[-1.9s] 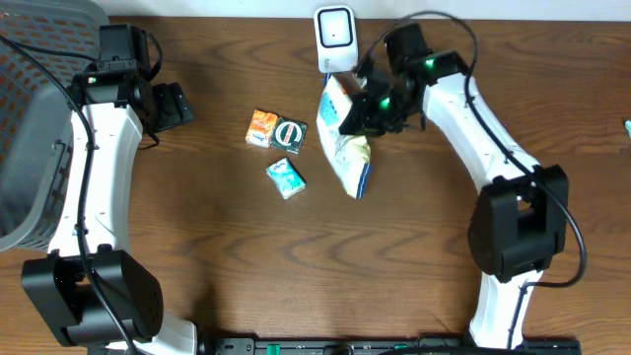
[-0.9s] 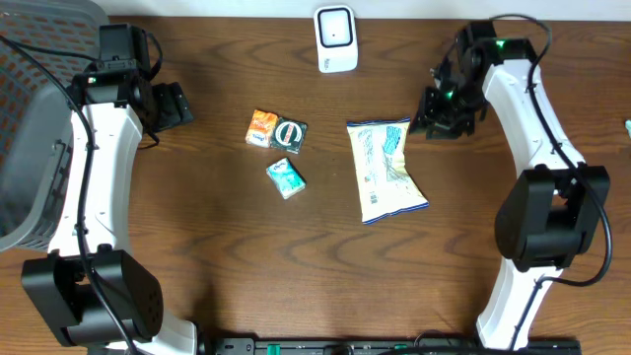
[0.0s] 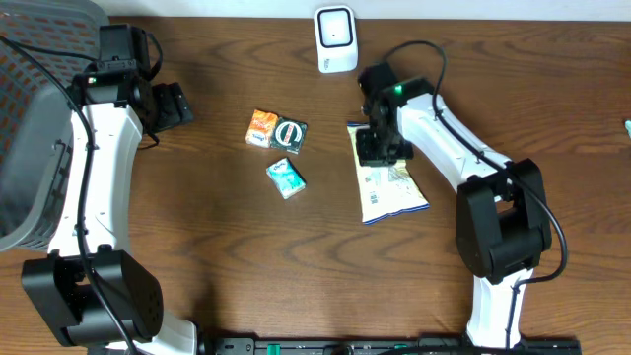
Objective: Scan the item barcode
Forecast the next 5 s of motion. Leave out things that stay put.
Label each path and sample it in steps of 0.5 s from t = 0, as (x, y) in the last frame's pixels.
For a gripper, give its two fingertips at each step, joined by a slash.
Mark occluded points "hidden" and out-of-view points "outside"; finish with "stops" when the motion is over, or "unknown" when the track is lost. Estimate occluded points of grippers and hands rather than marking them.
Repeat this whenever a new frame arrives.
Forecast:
robot's right gripper: (374, 165)/(374, 165) (389, 145)/(390, 145) (396, 154)/(396, 154) (393, 186)/(393, 186) (400, 170)/(400, 170) (378, 205)/(421, 202) (385, 180)/(418, 178) (392, 160)/(392, 160) (381, 176)/(420, 177) (395, 153)/(412, 154) (383, 137)/(395, 138)

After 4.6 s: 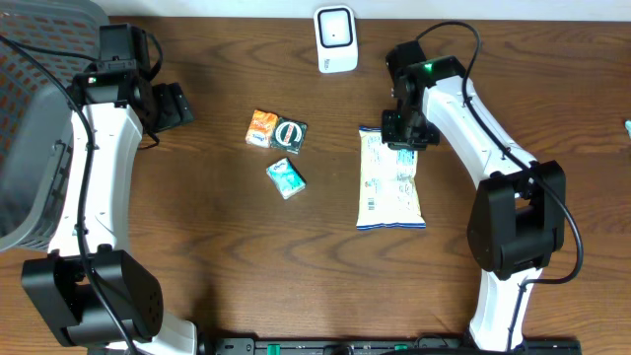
robot's right gripper: (394, 146)/(402, 146) (379, 145)/(397, 146) (375, 143)/(419, 147) (384, 172)/(387, 172) (377, 205)/(395, 204) (387, 207)/(427, 204) (385, 174)/(399, 174) (373, 180)/(403, 180) (378, 182)/(423, 182) (403, 142)/(445, 152) (394, 157)/(427, 170)

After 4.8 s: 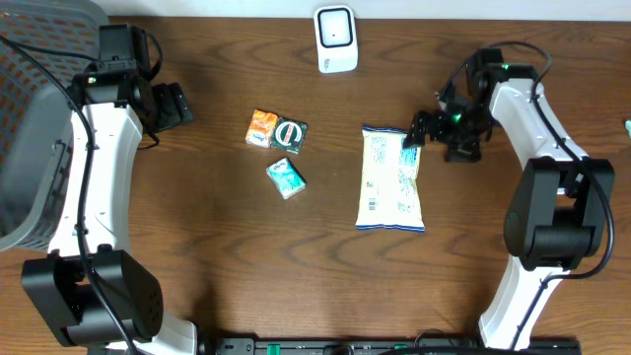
white snack bag with blue edges: (390, 179) (386, 179) (377, 177) (386, 176) (393, 176) (378, 171) (380, 160) (375, 115) (367, 91) (360, 72) (358, 74)
robot's right gripper: (404, 146)/(441, 158) (383, 164)/(407, 175) (389, 177)/(389, 177) (408, 158)/(425, 166) (384, 169)/(421, 181) (381, 178)/(381, 178) (383, 159)/(383, 159) (379, 115)/(379, 115) (369, 79)/(369, 79) (364, 79)/(364, 79) (360, 81)/(360, 81)

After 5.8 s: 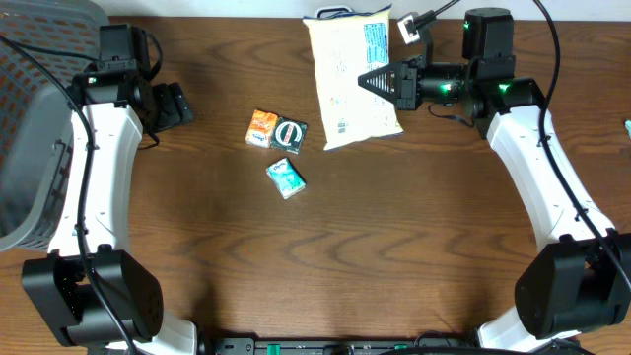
white snack bag with blue edges: (354, 79) (359, 107) (375, 163) (381, 191) (379, 196) (368, 169) (366, 161) (373, 159) (377, 150) stops
robot's right gripper: (360, 80)/(360, 80) (366, 103)/(366, 103) (373, 154)/(373, 154) (381, 187)/(390, 187) (386, 202)/(390, 202) (366, 170)/(366, 170) (377, 125)/(377, 125) (378, 122)/(378, 122) (383, 95)/(384, 96) (401, 90)/(409, 95) (401, 99)/(431, 104)

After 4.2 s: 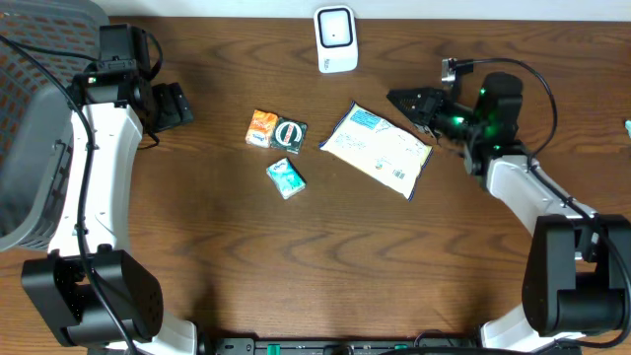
white snack bag with blue edges: (377, 150) (377, 150) (377, 150) (377, 150) (377, 150) (377, 152) (373, 155) (359, 149) (361, 139) (358, 133) (357, 132)
robot's right gripper: (389, 96)/(392, 100) (405, 82)/(427, 88) (390, 105)/(428, 111) (386, 93)/(426, 92) (368, 132)/(400, 120) (367, 153)/(393, 143) (375, 156)/(375, 156) (362, 130)/(362, 130) (368, 127)/(368, 127) (367, 121)/(367, 121) (367, 120)/(367, 120)

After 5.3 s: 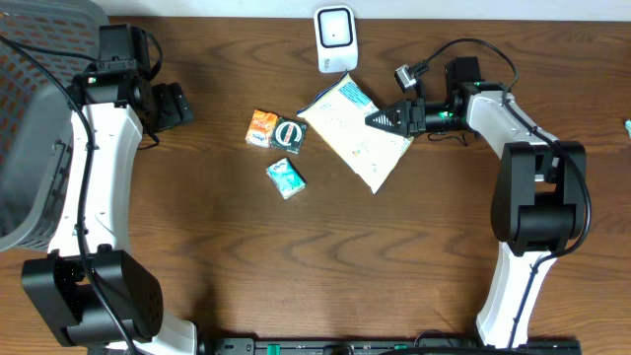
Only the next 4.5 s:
white snack bag with blue edges: (357, 132) (357, 132) (357, 132) (357, 134) (358, 143) (358, 152) (362, 156) (371, 152) (379, 149) (409, 123)
robot's right gripper: (367, 120)/(367, 120) (367, 120)/(367, 120) (367, 120)/(367, 120) (367, 120)/(367, 120) (367, 124)/(367, 124) (369, 135)/(369, 135) (346, 168)/(364, 161) (349, 166)/(349, 166) (369, 152)/(370, 152) (421, 130)/(421, 130)

